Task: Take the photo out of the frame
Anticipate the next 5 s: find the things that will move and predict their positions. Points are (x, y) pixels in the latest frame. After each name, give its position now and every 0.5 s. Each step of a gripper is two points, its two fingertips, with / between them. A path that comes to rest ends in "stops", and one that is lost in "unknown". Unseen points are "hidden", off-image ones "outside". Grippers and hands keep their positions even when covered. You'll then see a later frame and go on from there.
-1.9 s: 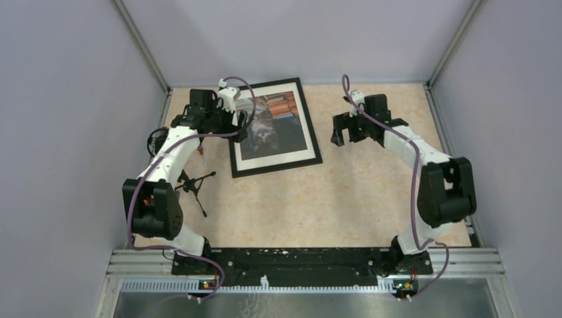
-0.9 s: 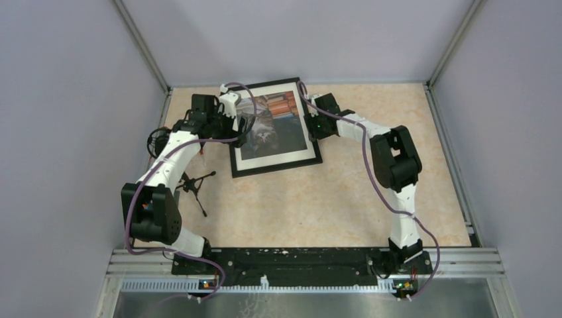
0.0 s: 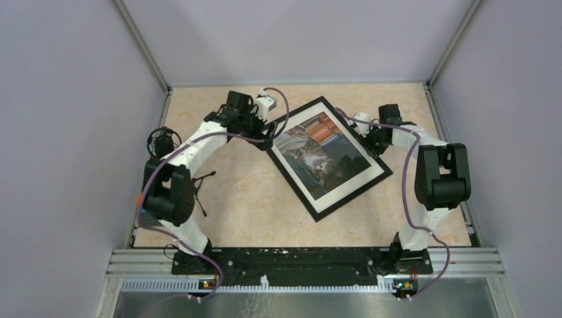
robot's left gripper: (254, 133)/(271, 145) (267, 113)/(284, 123) (269, 118)/(285, 128) (274, 120)/(288, 130) (267, 159)/(278, 170) (283, 181)/(291, 198) (283, 110)/(296, 125) (275, 121)/(289, 133) (270, 146)/(282, 156) (278, 154)/(294, 166) (351, 150)/(370, 165)
robot's right gripper: (370, 154)/(374, 149) (379, 141)/(398, 133) (370, 177)/(387, 180) (367, 181)/(383, 188) (370, 137)/(385, 143) (333, 104)/(348, 105) (380, 117)/(396, 125) (364, 162)/(379, 172) (357, 150)/(371, 161) (357, 133)/(372, 142) (394, 122)/(410, 133)

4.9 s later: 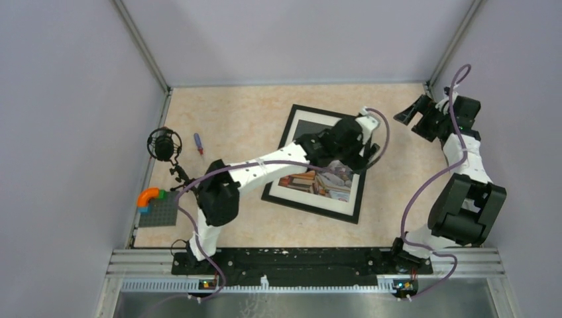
black picture frame with cat photo: (321, 161) (321, 161) (321, 161) (322, 161) (322, 161) (314, 155) (308, 151) (308, 151) (307, 150) (310, 150) (312, 151)
robot's left gripper: (345, 145)/(364, 161) (354, 168)/(369, 178) (360, 175)/(368, 180) (367, 171)/(367, 171) (356, 174)/(369, 180) (353, 176)/(359, 179) (340, 168)/(347, 171) (345, 170)/(345, 170) (344, 171)/(344, 171) (345, 171)/(345, 171) (346, 166)/(358, 172)
robot's right gripper: (395, 117)/(411, 128) (393, 134)/(408, 146) (386, 149)/(399, 161) (375, 160)/(385, 171) (377, 154)/(386, 166) (379, 153)/(388, 165) (374, 155)/(383, 167) (363, 153)/(372, 165) (354, 152)/(363, 163) (346, 153)/(353, 162) (344, 157)/(347, 162)

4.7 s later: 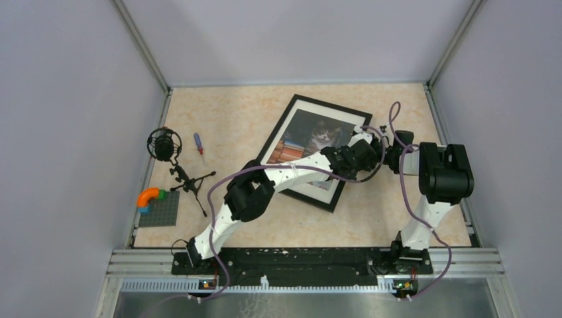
black picture frame with cat photo: (312, 150) (313, 152) (318, 148) (321, 150) (321, 151) (327, 151) (334, 147) (357, 115) (357, 116) (347, 130) (336, 144)
robot's left gripper: (348, 171)/(348, 171) (342, 160)/(358, 168) (299, 136)/(318, 146) (276, 138)/(291, 143) (278, 144)/(292, 147) (284, 146)/(296, 149) (284, 150)/(297, 153) (280, 129)/(293, 138) (268, 126)/(283, 134) (246, 107)/(264, 112) (241, 107)/(260, 112)
robot's right gripper: (343, 154)/(348, 161) (345, 159)/(347, 162) (353, 142)/(354, 144) (356, 150)/(357, 152) (355, 150)/(356, 154) (351, 148)/(353, 152) (355, 140)/(356, 142) (379, 112)/(381, 113) (387, 86)/(389, 84) (345, 133)/(346, 130) (330, 155)/(331, 153)

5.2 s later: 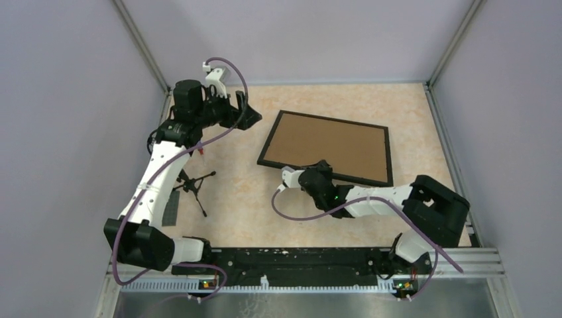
black picture frame with cat photo: (328, 148) (319, 161) (317, 164) stops
robot's left gripper: (241, 112)/(260, 116) (244, 122)/(262, 126) (247, 127)/(265, 135) (251, 137)/(267, 146) (257, 146)/(268, 152) (258, 156)/(265, 160) (259, 166)/(261, 168) (232, 144)/(253, 153) (203, 141)/(222, 141) (197, 147)/(213, 145) (199, 151)/(213, 148)
robot's right gripper: (322, 164)/(322, 161) (301, 201)/(302, 183) (296, 202)/(300, 179) (339, 142)/(354, 131) (346, 138)/(358, 130) (346, 132)/(352, 127) (340, 132)/(341, 130) (333, 139)/(342, 132) (333, 134)/(344, 125) (332, 138)/(343, 129) (332, 140)/(342, 132)

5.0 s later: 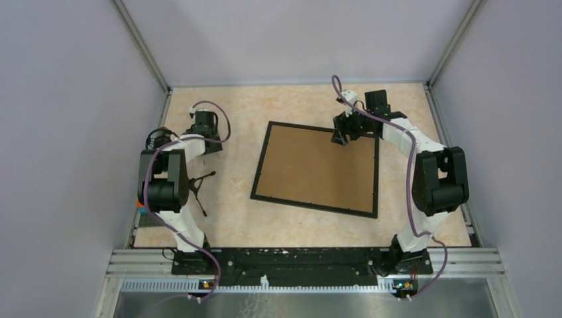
blue and red screwdriver: (199, 146) (199, 146) hidden (269, 129) (292, 139) (303, 149) (306, 153) (307, 153) (308, 154) (308, 156) (306, 159)
robot's left gripper: (199, 152)/(214, 149) (211, 151)/(215, 150) (230, 155)/(230, 155) (253, 138)/(253, 138) (286, 150)/(286, 150) (297, 155)/(297, 155) (299, 157)/(299, 157) (297, 156)/(297, 156) (299, 158)/(299, 158) (300, 158)/(300, 158) (267, 129)/(277, 144)
robot's right gripper: (332, 140)/(342, 132) (332, 139)/(342, 131) (330, 139)/(339, 132) (327, 122)/(334, 119) (320, 131)/(320, 131) (306, 150)/(306, 148) (305, 149)/(306, 148) (312, 153)/(313, 151) (310, 153)/(311, 152) (309, 154)/(309, 153) (320, 153)/(321, 151)

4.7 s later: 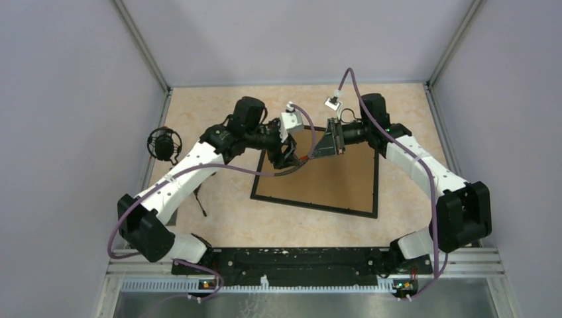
black picture frame with cat photo: (319, 168) (319, 168) (319, 168) (319, 168) (321, 168) (322, 168) (325, 169) (328, 170) (331, 172) stops
blue and red screwdriver: (307, 156) (305, 162) (302, 168) (293, 175) (287, 177) (285, 177) (282, 175) (278, 174) (274, 173) (274, 174) (294, 159)
robot's left gripper: (296, 145)/(300, 162) (261, 145)/(271, 153) (255, 160)/(263, 162) (257, 168)/(260, 168) (261, 167)/(261, 167) (262, 167)/(262, 167) (262, 168)/(262, 168) (263, 168)/(263, 168) (267, 171)/(267, 171) (271, 176)/(271, 176) (258, 162)/(266, 163)
robot's right gripper: (309, 155)/(310, 154) (324, 157)/(326, 154) (302, 168)/(303, 165) (292, 177)/(293, 174) (286, 177)/(287, 174) (284, 176)/(285, 174) (283, 175)/(284, 173) (280, 174)/(282, 172) (269, 163)/(271, 161) (264, 165)/(266, 163) (285, 153)/(287, 151)

